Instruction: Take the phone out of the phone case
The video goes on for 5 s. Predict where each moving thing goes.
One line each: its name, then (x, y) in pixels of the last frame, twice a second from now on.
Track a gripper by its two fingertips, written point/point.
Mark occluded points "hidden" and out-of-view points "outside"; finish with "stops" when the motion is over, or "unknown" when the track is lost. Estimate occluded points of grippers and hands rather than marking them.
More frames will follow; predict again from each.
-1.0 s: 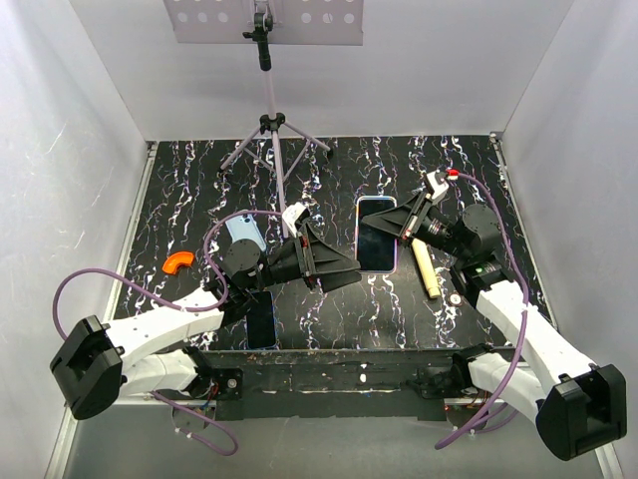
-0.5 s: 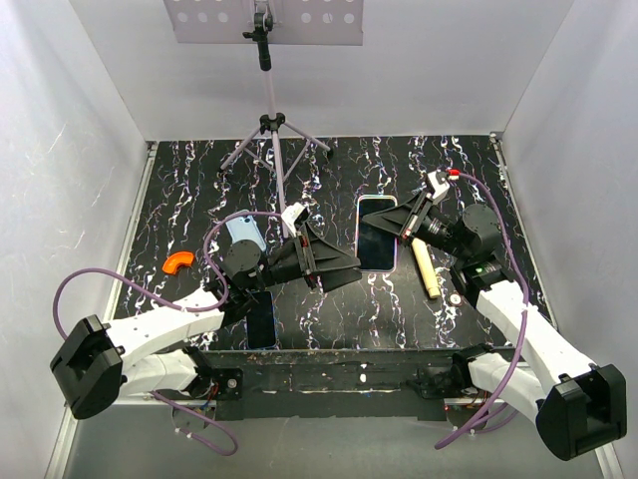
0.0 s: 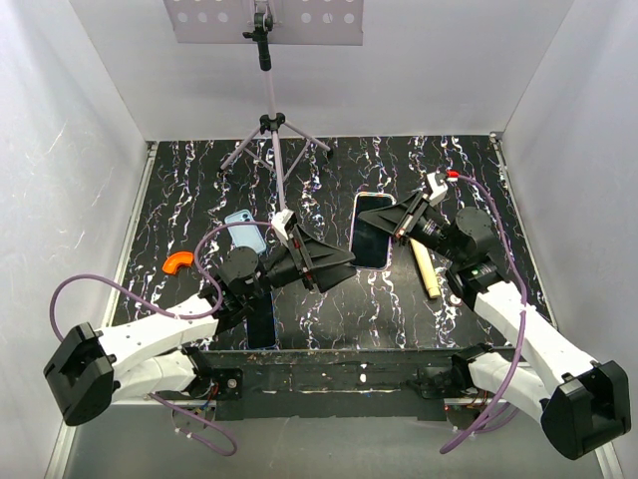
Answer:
blue-edged smartphone with black screen: (372, 231) (361, 231) (357, 231) (344, 218) (328, 207) (328, 207) (326, 207) (323, 206) (325, 237) (329, 313) (327, 323)
pink phone case: (372, 231) (361, 231) (357, 231) (344, 218) (328, 207) (328, 207) (326, 207) (327, 206) (349, 205) (393, 202) (394, 219)
robot's left gripper: (355, 266)/(353, 253) (351, 256)/(352, 250) (358, 249)/(360, 244) (347, 236)/(347, 235) (334, 224)/(334, 222) (334, 223)/(334, 222) (332, 224)/(332, 222) (326, 223)/(326, 221) (336, 257)/(335, 256) (335, 340)/(336, 339) (333, 339)/(334, 338)
robot's right gripper: (359, 215)/(359, 216) (350, 215)/(350, 216) (344, 216)/(344, 217) (339, 227)/(343, 231) (347, 267)/(348, 267) (339, 248)/(339, 249) (337, 243)/(337, 243) (331, 234)/(331, 234) (375, 213)/(375, 213) (401, 222)/(401, 222) (396, 245)/(396, 245)

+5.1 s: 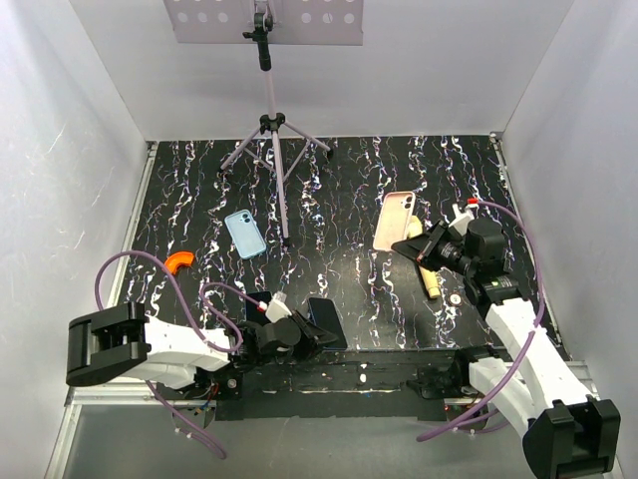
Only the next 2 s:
pink phone case: (394, 222) (387, 222) (380, 225) (375, 218) (374, 211)
robot's left gripper: (334, 339)/(335, 337) (314, 354)/(324, 340) (308, 341)/(327, 322) (314, 275)/(349, 277) (272, 259)/(310, 265)
robot's right gripper: (395, 245)/(395, 245) (389, 245)/(389, 245) (384, 248)/(384, 248) (364, 211)/(366, 212) (382, 236)/(404, 245)

